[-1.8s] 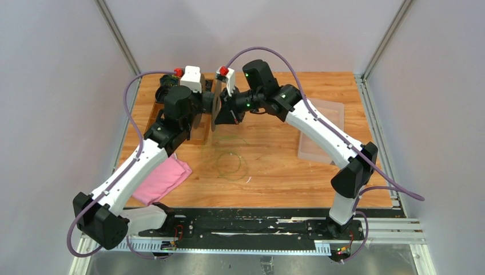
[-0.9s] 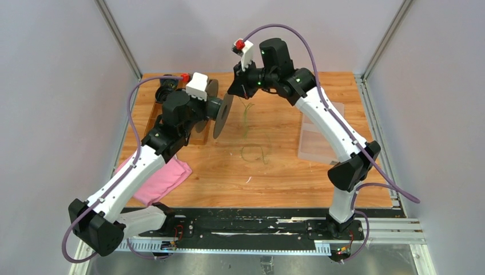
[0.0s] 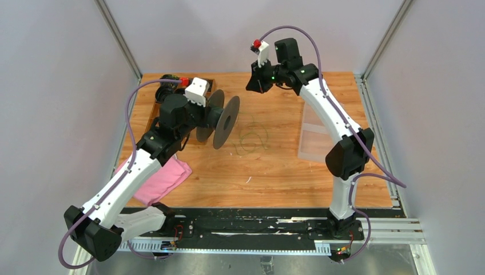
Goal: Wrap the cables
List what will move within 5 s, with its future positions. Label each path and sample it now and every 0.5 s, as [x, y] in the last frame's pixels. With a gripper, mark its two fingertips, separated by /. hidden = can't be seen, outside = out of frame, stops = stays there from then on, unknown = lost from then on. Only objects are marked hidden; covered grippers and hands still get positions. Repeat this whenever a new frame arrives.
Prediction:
dark grey spool: [217, 118] [217, 118] [217, 116] [215, 112] [207, 107] [204, 104] [202, 99] [213, 98] [216, 100] [215, 99] [206, 96]
thin green cable: [251, 140] [249, 134] [249, 131] [248, 133] [253, 130] [262, 128] [241, 129] [243, 131] [244, 135] stops
robot's left gripper: [210, 106]/[210, 106] [209, 105]/[209, 105] [209, 103]/[209, 103] [208, 101]/[208, 101] [194, 95]/[194, 95] [189, 93]/[189, 93] [189, 89]/[189, 89] [199, 86]/[199, 86] [201, 87]/[201, 87] [201, 87]/[201, 87] [190, 85]/[190, 85]
robot's right gripper: [246, 88]/[246, 88] [250, 103]/[253, 101] [249, 110]/[253, 105] [254, 117]/[254, 117] [289, 130]/[289, 129] [307, 122]/[307, 121] [290, 129]/[296, 123] [248, 110]/[255, 104] [228, 114]/[235, 110] [222, 115]/[225, 114] [228, 126]/[228, 126]

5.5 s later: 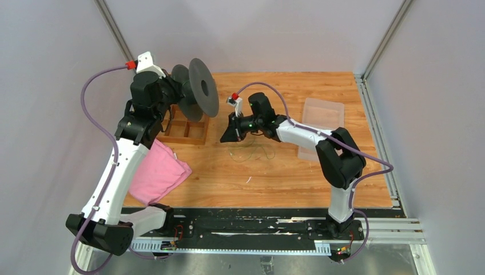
dark grey spool: [195, 90] [191, 92] [193, 96] [199, 103] [201, 107] [204, 115] [208, 121] [210, 124] [210, 124] [210, 120] [209, 119]
thin green cable: [249, 150] [246, 155] [242, 154] [239, 149] [239, 146] [242, 143] [249, 135] [252, 130] [250, 131] [250, 133] [248, 137]
robot's left gripper: [179, 83]/[179, 83] [176, 84]/[176, 84] [180, 90]/[180, 90] [187, 94]/[188, 94] [190, 97]/[191, 97] [196, 103]/[196, 103] [202, 110]/[202, 110] [203, 111]/[203, 111] [202, 111]/[202, 111] [201, 107]/[201, 107] [199, 107]/[199, 107]
robot's right gripper: [220, 141]/[220, 141] [213, 159]/[213, 158] [206, 146]/[206, 146] [205, 123]/[205, 122] [208, 114]/[209, 113] [212, 97]/[212, 96] [225, 85]/[225, 84] [235, 91]/[235, 90] [238, 103]/[239, 103] [238, 113]/[238, 113] [238, 124]/[239, 123]

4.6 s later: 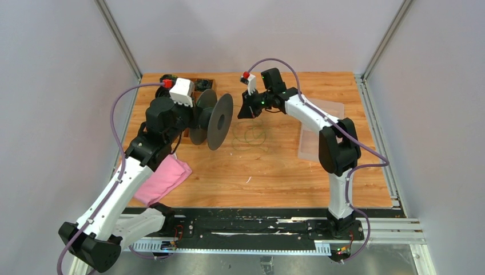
dark grey spool: [211, 119] [209, 118] [205, 111] [194, 98] [188, 96] [187, 97] [190, 102] [195, 104] [198, 112] [201, 121] [205, 126]
thin green cable: [249, 133] [248, 137] [245, 142] [237, 149] [232, 154] [228, 159] [229, 161] [227, 145] [226, 136] [228, 131] [236, 124]
robot's left gripper: [201, 107]/[201, 107] [199, 108]/[199, 108] [195, 102]/[196, 102] [180, 89]/[180, 89] [172, 90]/[172, 90] [169, 90]/[169, 90] [171, 95]/[171, 95] [182, 95]/[182, 95] [188, 100]/[188, 100] [192, 109]/[192, 109] [196, 113]/[196, 113]
robot's right gripper: [238, 117]/[239, 117] [238, 125]/[239, 125] [235, 133]/[236, 132] [224, 143]/[225, 142] [223, 144]/[223, 143] [215, 157]/[216, 157] [203, 148]/[203, 148] [205, 119]/[205, 119] [213, 102]/[213, 102] [218, 90]/[218, 89] [230, 82]/[230, 81]

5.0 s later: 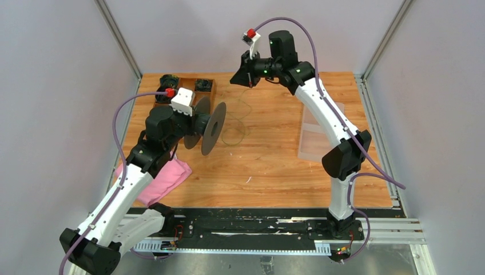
dark grey spool: [205, 126] [208, 127] [208, 121] [209, 118] [208, 111] [200, 101] [196, 99] stops
thin green cable: [235, 124] [252, 132] [252, 133] [249, 137] [246, 141] [236, 146] [227, 151] [223, 161] [219, 163] [219, 158] [223, 149]
robot's left gripper: [197, 113]/[197, 114] [200, 113]/[200, 113] [200, 108]/[200, 108] [198, 104]/[198, 104] [194, 100]/[194, 100] [182, 91]/[183, 90] [179, 88]/[179, 88] [178, 90]/[178, 90] [180, 89]/[180, 89] [182, 90]/[182, 90] [183, 93]/[183, 93]
robot's right gripper: [230, 81]/[230, 81] [236, 82]/[237, 82] [244, 95]/[244, 95] [243, 112]/[243, 112] [237, 121]/[238, 121] [225, 137]/[225, 137] [219, 143]/[219, 142] [209, 151]/[209, 151] [202, 144]/[202, 144] [200, 132]/[200, 131] [201, 124]/[201, 124]

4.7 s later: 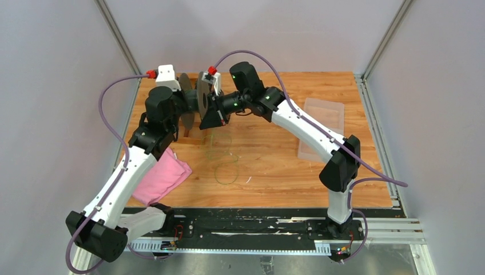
dark grey spool: [194, 100] [196, 104] [199, 108] [202, 114] [204, 119] stops
thin green cable: [222, 156] [224, 142] [226, 129] [232, 108] [239, 119] [246, 129] [245, 129] [243, 130] stops
robot's left gripper: [182, 91]/[182, 91] [183, 94]/[183, 94] [187, 98]/[187, 98] [192, 104]/[192, 104] [194, 107]/[194, 107] [196, 111]/[196, 111] [195, 112]/[196, 112] [194, 110]/[194, 110] stops
robot's right gripper: [199, 128]/[200, 127] [202, 116]/[203, 116] [207, 100]/[207, 100] [210, 92]/[210, 92] [219, 92]/[219, 91] [227, 100]/[227, 99] [234, 107]/[234, 107] [236, 116]/[237, 115] [240, 120]/[241, 117] [248, 115]/[252, 107] [244, 109]/[249, 100]

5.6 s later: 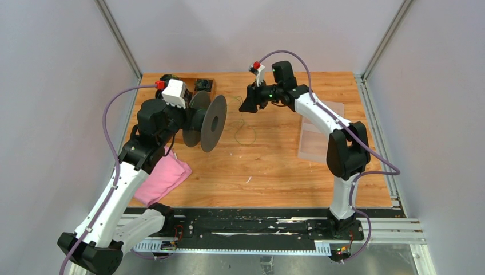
dark grey spool: [204, 121] [204, 120] [202, 112] [194, 101] [188, 96] [187, 93] [187, 92] [189, 98] [192, 104] [195, 108] [197, 112]
thin green cable: [243, 127] [244, 123] [246, 124] [249, 131] [251, 140] [249, 154] [245, 166] [240, 157] [237, 146] [229, 130] [218, 112]
robot's left gripper: [195, 108]/[195, 108] [195, 108]/[195, 108] [191, 98]/[191, 98] [180, 90]/[180, 90] [174, 88]/[174, 88] [172, 83]/[172, 83] [173, 82]/[173, 82] [176, 88]/[177, 88] [179, 94]/[179, 94] [184, 97]/[184, 97] [186, 102]/[186, 102]
robot's right gripper: [239, 109]/[245, 104] [241, 112]/[241, 112] [255, 122]/[255, 122] [263, 138]/[263, 137] [266, 142]/[267, 141] [251, 160]/[251, 160] [230, 167]/[230, 166] [217, 147]/[217, 146] [217, 130]/[217, 129] [220, 115]/[220, 114] [221, 100]/[221, 100]

